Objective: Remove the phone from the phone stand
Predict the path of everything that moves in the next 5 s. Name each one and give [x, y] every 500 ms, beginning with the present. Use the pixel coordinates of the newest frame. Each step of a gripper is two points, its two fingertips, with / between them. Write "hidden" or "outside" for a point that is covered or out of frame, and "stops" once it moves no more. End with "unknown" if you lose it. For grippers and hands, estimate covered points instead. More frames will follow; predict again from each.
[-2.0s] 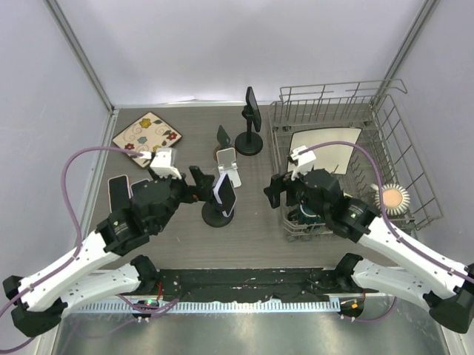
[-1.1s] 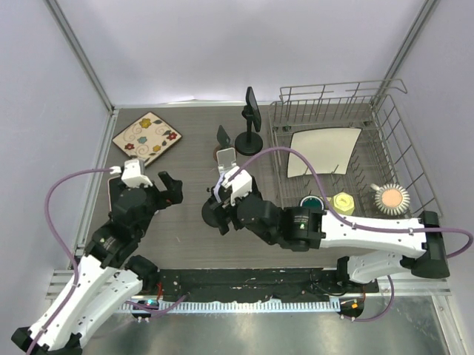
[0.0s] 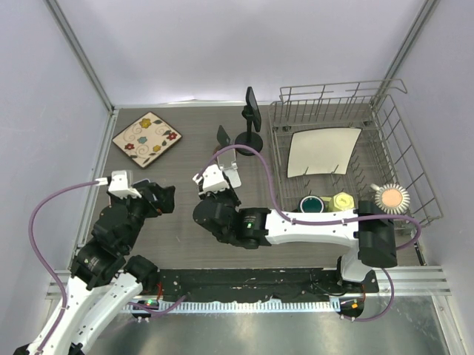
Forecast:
robot's left gripper: [146, 188]/[173, 186] [173, 190]/[197, 196] [203, 190]/[224, 202] [211, 187]/[227, 199] [221, 191]/[231, 199] [225, 194]/[230, 199] [225, 195]/[230, 200] [223, 193]/[229, 198] [221, 192]/[233, 200] [226, 194]/[233, 199] [226, 197]/[233, 201]
robot's right gripper: [217, 185]/[225, 182] [227, 180]/[230, 178] [228, 185]/[231, 183] [229, 187]/[232, 185] [228, 187]/[231, 185] [225, 188]/[233, 182] [224, 188]/[232, 181] [226, 186]/[229, 184] [229, 186]/[232, 184] [229, 187]/[232, 184] [231, 191]/[234, 189]

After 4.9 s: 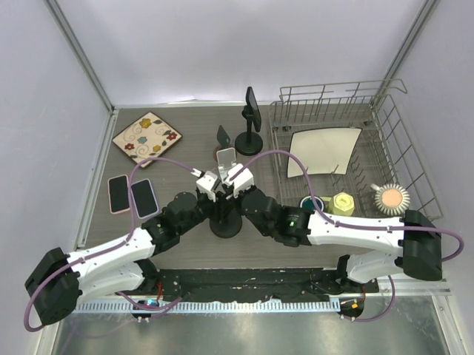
black round-base phone stand: [226, 212] [227, 219] [226, 220] [225, 220] hidden [243, 207] [240, 209] [240, 211] stops
robot's left gripper: [226, 196]/[233, 200] [225, 201]/[232, 205] [223, 200]/[230, 203] [222, 200]/[228, 203] [214, 199]/[219, 202] [219, 190]/[238, 206] [238, 187]/[250, 199] [244, 193]/[249, 198] [236, 194]/[242, 199] stops
robot's right gripper: [231, 191]/[234, 188] [234, 192]/[238, 190] [236, 190]/[240, 188] [237, 188]/[241, 187] [257, 180]/[261, 179] [251, 183]/[254, 181] [248, 186]/[251, 184] [248, 187]/[251, 185] [247, 182]/[250, 181] [247, 176]/[250, 175] [262, 152]/[266, 152]

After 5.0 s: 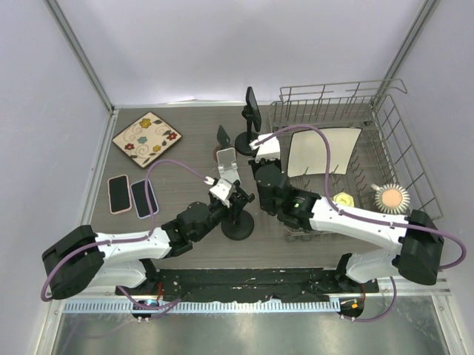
phone in lavender case: hidden [283, 158] [282, 163] [275, 167] [268, 171] [264, 173] [260, 173] [254, 167] [193, 154] [174, 180] [169, 179]
black round-base phone stand: [238, 213] [241, 196] stops
robot's left gripper: [239, 193]/[246, 198] [243, 178]/[250, 182] [218, 167]/[243, 182] [245, 185]/[266, 211] [249, 178]/[274, 200] [257, 175]/[279, 191] [261, 181]/[262, 182] [245, 176]/[247, 177] [189, 157]/[191, 157] [172, 183]/[173, 182] [165, 178]/[166, 177]
robot's right gripper: [263, 151]/[267, 150] [282, 152]/[286, 151] [281, 158]/[285, 157] [277, 156]/[281, 156] [267, 164]/[270, 164] [265, 167]/[268, 167] [264, 167]/[267, 167] [278, 154]/[297, 156] [305, 156]/[331, 159] [315, 167]/[344, 171] [317, 167]/[346, 171]

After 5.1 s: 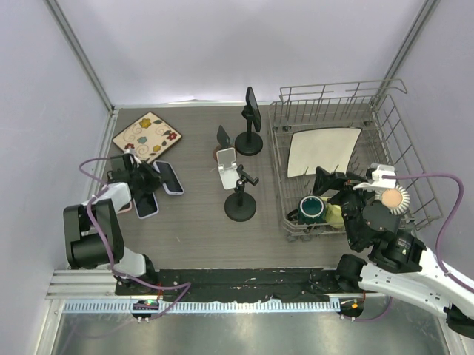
black round-base phone stand: [249, 133] [249, 133] [249, 133] [249, 133] [249, 133] [249, 133] [249, 133] [249, 127] [239, 111] [217, 121] [204, 183]
black phone: [253, 109] [253, 109] [253, 109] [253, 109] [253, 109] hidden hidden hidden hidden hidden [212, 153]
robot's left gripper: [166, 180]/[168, 179] [162, 189]/[170, 181] [152, 192]/[170, 178] [143, 178]/[168, 174] [138, 186]/[166, 186] [139, 187]/[167, 188] [141, 187]/[169, 188] [140, 187]/[169, 189] stops
robot's right gripper: [317, 168]/[346, 171] [317, 168]/[345, 171] [300, 173]/[328, 171] [256, 189]/[281, 177] [248, 138]/[275, 133] [243, 104]/[264, 100] [254, 96]/[259, 96] [252, 93]/[255, 92] [246, 69]/[250, 68] [217, 72]/[221, 70] [200, 148]/[203, 145]

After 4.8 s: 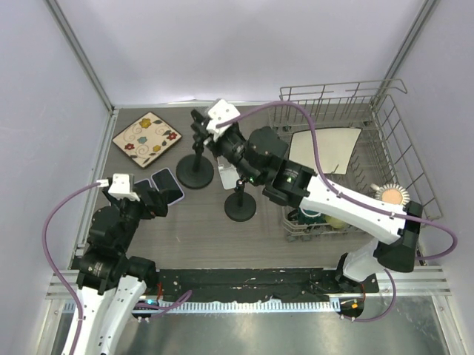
black round-base phone stand: [241, 196] [241, 196] [241, 196] [244, 187] stops
black round-base phone stand: [196, 159] [221, 232] [229, 231] [236, 217] [238, 215] [241, 218] stops
black phone: [207, 131] [222, 199] [239, 205] [245, 194] [246, 192] [250, 193] [255, 196] [253, 198] stops
robot's left gripper: [138, 188]/[167, 189] [136, 188]/[164, 189] [153, 184]/[179, 191] [177, 184]/[198, 195] [197, 189]/[215, 201] [223, 198]/[240, 214] [242, 201]/[247, 207] [245, 209]/[245, 209] [244, 211]/[244, 211] [243, 210]/[243, 211] [238, 206]/[249, 218]
robot's right gripper: [197, 120]/[201, 117] [211, 195]/[214, 192] [231, 195]/[233, 192] [236, 177]/[240, 175] [233, 180]/[236, 177] [236, 186]/[239, 183] [243, 187]/[246, 184] [240, 184]/[252, 177] [240, 187]/[251, 181] [240, 190]/[249, 184] [242, 189]/[246, 187]

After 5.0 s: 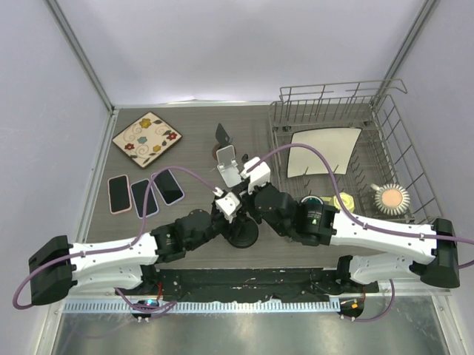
robot's left gripper: [238, 207]/[250, 219] [242, 203]/[251, 213] [245, 205]/[250, 211] [244, 206]/[245, 207] [237, 207]/[239, 208] [234, 208]/[236, 209] [231, 208]/[233, 208] [229, 203]/[242, 214] [237, 202]/[248, 215] [246, 208]/[247, 209] [237, 208]/[238, 209]
robot's right gripper: [243, 189]/[246, 187] [243, 190]/[246, 188] [242, 190]/[246, 188] [242, 192]/[246, 189] [243, 195]/[247, 194] [248, 196]/[251, 195] stops

